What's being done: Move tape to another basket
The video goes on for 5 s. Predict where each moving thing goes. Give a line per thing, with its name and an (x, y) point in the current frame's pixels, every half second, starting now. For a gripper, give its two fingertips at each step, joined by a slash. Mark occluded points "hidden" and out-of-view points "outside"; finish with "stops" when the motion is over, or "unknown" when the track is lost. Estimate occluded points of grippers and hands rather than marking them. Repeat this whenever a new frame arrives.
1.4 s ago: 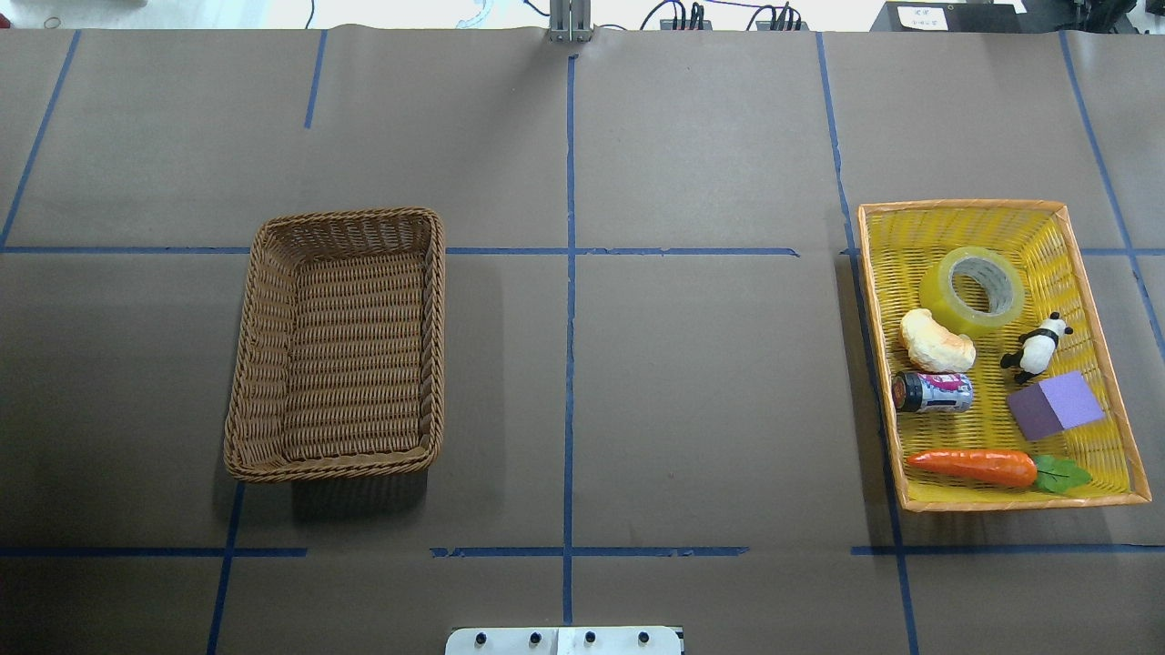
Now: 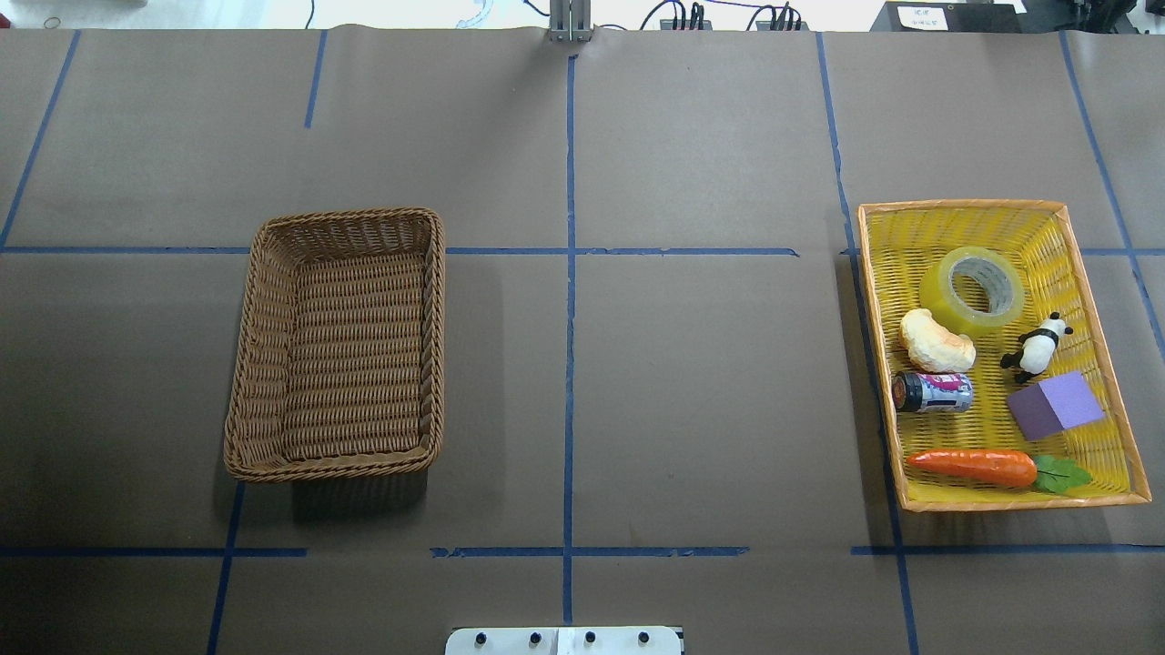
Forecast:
yellow tape roll: (972, 291) (972, 291) (972, 291) (972, 291) (972, 291) (972, 291) (972, 291) (972, 291) (970, 282) (976, 249) (965, 202)
robot's right gripper: outside outside outside (1033, 208)/(1098, 207) (992, 238)/(1056, 234) (982, 265)/(1046, 259) (979, 284)/(1041, 277) (981, 290)/(1036, 284) (994, 286)/(1008, 285) (1002, 249)/(1016, 248) (990, 208)/(1003, 210)

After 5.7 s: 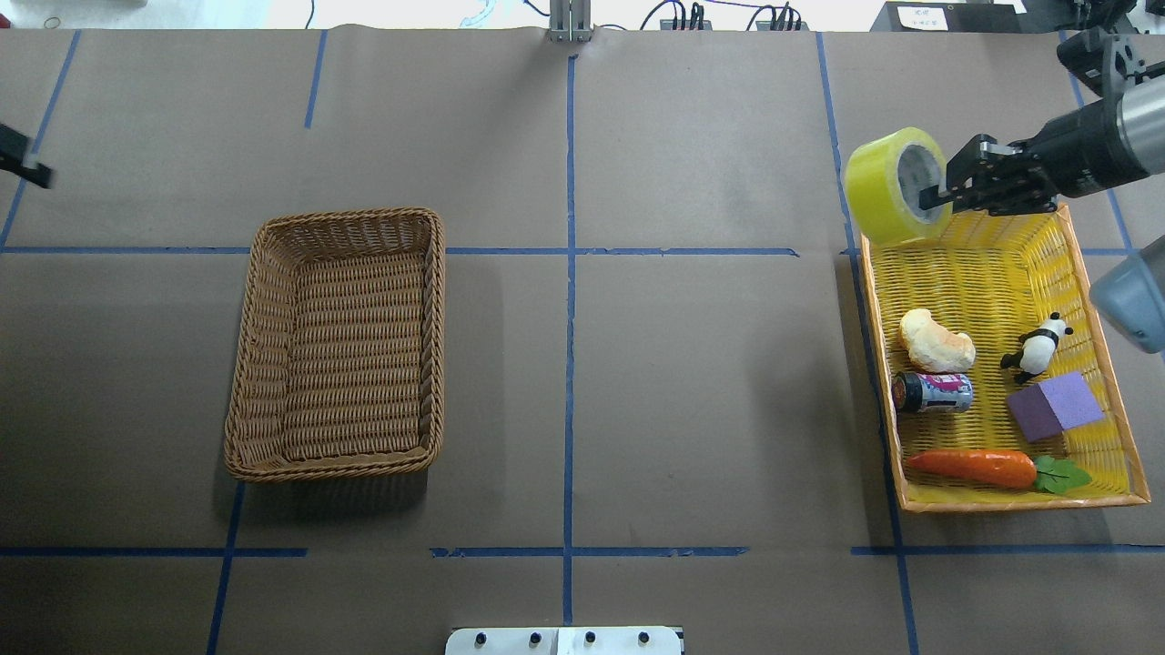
yellow tape roll: (897, 187) (821, 209) (745, 231) (687, 274) (645, 335) (610, 387) (578, 418) (560, 426) (550, 425) (545, 418) (506, 391)
robot's left gripper: outside/(44, 182) (213, 249)/(273, 221) (332, 273)/(376, 222) (406, 287)/(411, 205) (460, 323)/(442, 225) (509, 368)/(496, 270) (542, 387)/(533, 288) (564, 403)/(554, 304) (566, 407)/(556, 310) (578, 374)/(576, 350) (555, 354)/(553, 330)
robot's right gripper: (922, 202)/(933, 208) (854, 226)/(864, 234) (755, 249)/(761, 258) (694, 293)/(698, 302) (655, 360)/(658, 370) (622, 415)/(625, 424) (586, 442)/(591, 451) (567, 451)/(572, 460) (568, 451)/(572, 460) (572, 439)/(586, 469) (586, 414)/(603, 453)

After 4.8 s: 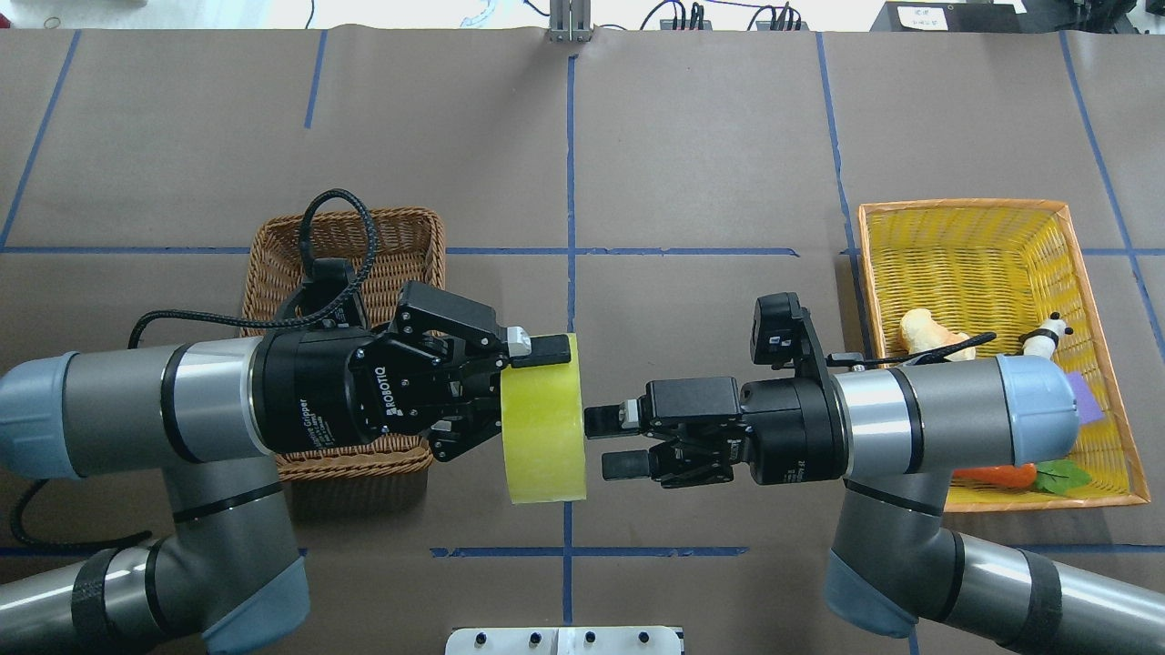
yellow tape roll: (542, 418) (442, 342) (386, 291) (358, 269) (341, 277) (335, 297) (341, 315) (346, 332) stops
robot's left gripper: (574, 371)/(572, 347) (477, 300)/(476, 278) (414, 255)/(418, 235) (399, 240)/(408, 226) (376, 251)/(389, 244) (387, 312)/(402, 310) (376, 337)/(392, 337) (371, 337)/(390, 338) (333, 321)/(397, 324) (214, 255)/(286, 265) (16, 223)/(88, 236)
robot's right gripper: (581, 427)/(598, 465) (609, 357)/(627, 400) (696, 226)/(737, 258) (797, 194)/(857, 200) (912, 189)/(980, 170) (1029, 171)/(1097, 150) (1067, 176)/(1134, 158) (1076, 176)/(1143, 158) (1082, 178)/(1149, 161) outside outside

